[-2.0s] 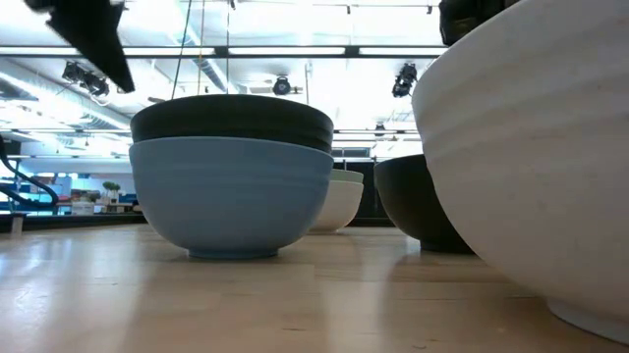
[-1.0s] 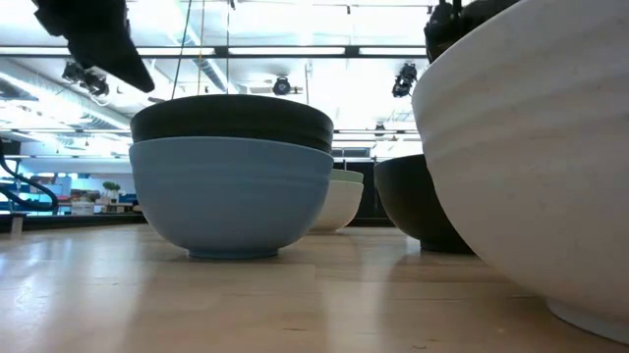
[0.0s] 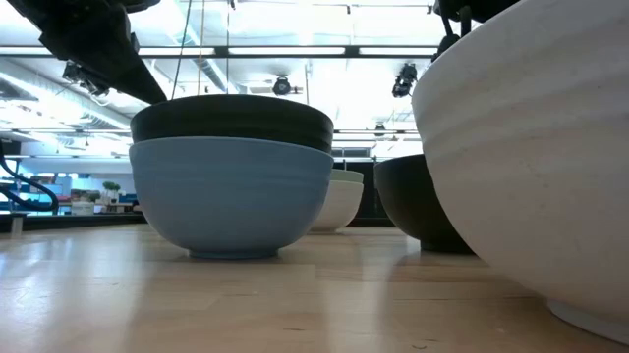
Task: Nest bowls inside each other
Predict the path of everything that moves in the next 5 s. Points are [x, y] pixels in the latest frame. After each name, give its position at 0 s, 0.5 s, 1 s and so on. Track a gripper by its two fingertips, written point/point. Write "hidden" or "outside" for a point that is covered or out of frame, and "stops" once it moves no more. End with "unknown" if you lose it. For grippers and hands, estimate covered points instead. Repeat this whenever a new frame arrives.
black bowl: [456, 202] [456, 199] [452, 191] [459, 202] [475, 203] [488, 203] [489, 201] [466, 125] [490, 30] [540, 8] [560, 6]
right gripper: [482, 188]/[501, 188] [486, 186]/[495, 186] [484, 178]/[491, 178] [491, 189]/[501, 189] [502, 194]/[517, 194] [510, 196]/[523, 196] [510, 193]/[518, 193] [489, 111]/[496, 111] [493, 22]/[501, 22] outside outside

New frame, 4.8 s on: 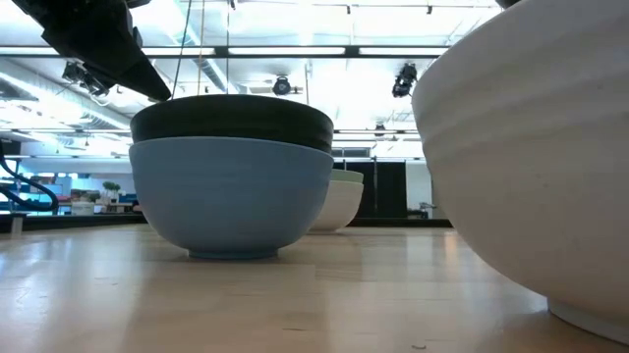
black bowl: [560, 5] [560, 8] [550, 88] [520, 98] [483, 115] [440, 144] [428, 166] [423, 159] [420, 152] [419, 165] [419, 173]
white ribbed bowl: [550, 162] [550, 162] [556, 157] [525, 160] [484, 169] [441, 182] [428, 194] [424, 201] stops
right gripper: outside outside [560, 69]/[568, 73] [519, 89]/[527, 93] [473, 114]/[481, 118] [433, 140]/[441, 144] [427, 161]/[434, 163] [423, 157]/[430, 159] [419, 152]/[426, 154] [420, 160]/[427, 162] [420, 165]/[429, 167]

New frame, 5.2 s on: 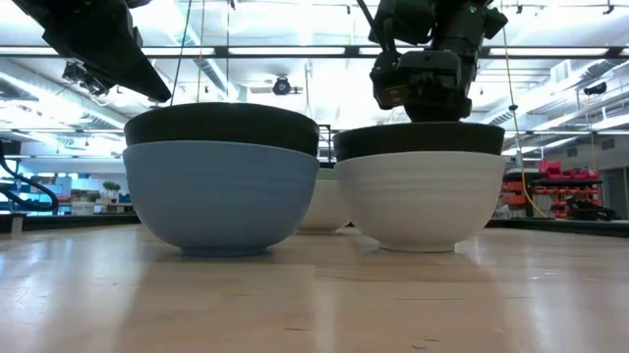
black bowl: [419, 174] [419, 188] [419, 188] [419, 188] [418, 188] [418, 186] stops
left gripper: [163, 100]/[169, 96] [163, 100]/[169, 96] [164, 100]/[170, 96] [165, 100]/[171, 96] [166, 100]/[172, 95] [167, 100]/[173, 95] [169, 99]/[175, 95] [171, 99]/[177, 94] [174, 97]/[180, 92] [177, 96]/[183, 91] [180, 94]/[186, 89]
right gripper: [420, 166]/[429, 167] [410, 160]/[421, 161] [410, 135]/[418, 134] [412, 119]/[418, 117] [427, 131]/[433, 130] [435, 147]/[442, 146] [424, 142]/[431, 141] [413, 137]/[420, 135] [397, 149]/[407, 149] [380, 161]/[394, 163] [365, 172]/[382, 175]

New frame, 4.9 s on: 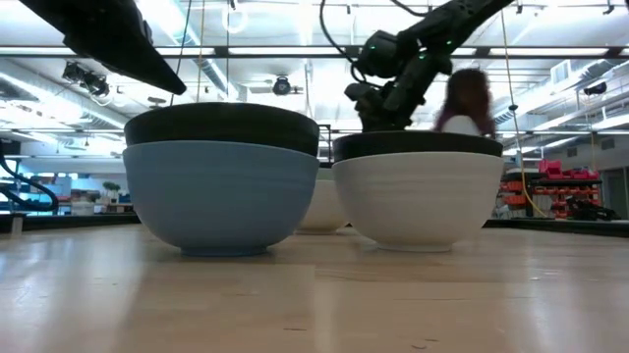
white ribbed bowl: [319, 206] [322, 206] [323, 206] [324, 206] [326, 206] [326, 205] [327, 205] [328, 195] [329, 182] [338, 153] [358, 100]
pale green bowl: [319, 194] [322, 194] [323, 193] [324, 193] [326, 193] [326, 192] [327, 190] [328, 180] [329, 167] [338, 137] [358, 81]
right gripper: [368, 171]/[383, 174] [357, 176]/[377, 180] [349, 180]/[371, 185] [349, 185]/[368, 190] [351, 190]/[367, 194] [352, 190]/[365, 194] [354, 191]/[362, 194] [354, 181]/[362, 184] [354, 168]/[362, 171] [363, 136]/[371, 139] [386, 77]/[393, 80]

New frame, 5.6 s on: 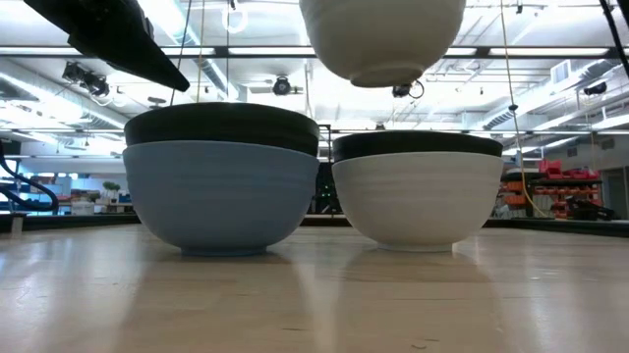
white ribbed bowl: [382, 35] [405, 27] [421, 49] [427, 109] [425, 150] [416, 165] [418, 170] stops
pale green bowl: [382, 14] [405, 6] [422, 24] [429, 81] [426, 122] [417, 137] [418, 145] stops
right gripper: [413, 6]/[421, 9] [425, 0]/[432, 2] [432, 20]/[440, 22] [435, 80]/[443, 82] [430, 122]/[438, 124] [429, 134]/[436, 136] [428, 138]/[437, 140] [418, 126]/[428, 127] [403, 106]/[412, 106] [407, 92]/[414, 92] [418, 99]/[425, 98]

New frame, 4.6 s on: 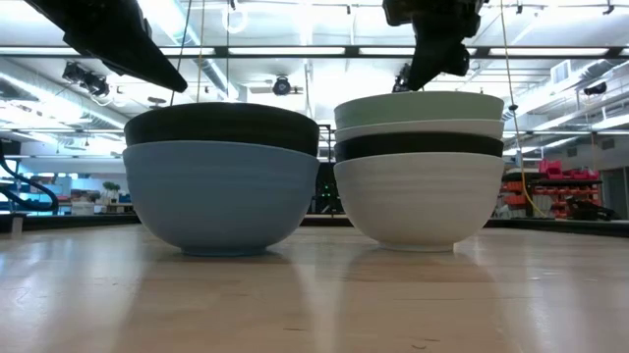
left gripper: [181, 92]/[187, 87] [182, 90]/[188, 85] [183, 89]/[189, 84] [181, 94]/[187, 90] [166, 127]/[176, 126] [168, 144]/[180, 145] [196, 136]/[208, 140] [221, 133]/[234, 138] [229, 134]/[248, 141] [189, 140]/[212, 145] [194, 147]/[224, 149]
right gripper: [409, 90]/[416, 89] [420, 101]/[428, 100] [419, 109]/[426, 109] [420, 118]/[428, 118] [434, 127]/[442, 127] [444, 129]/[451, 129] [447, 120]/[455, 120] [461, 96]/[468, 94] [488, 103]/[494, 102] [507, 116]/[513, 115] [509, 116]/[515, 115]

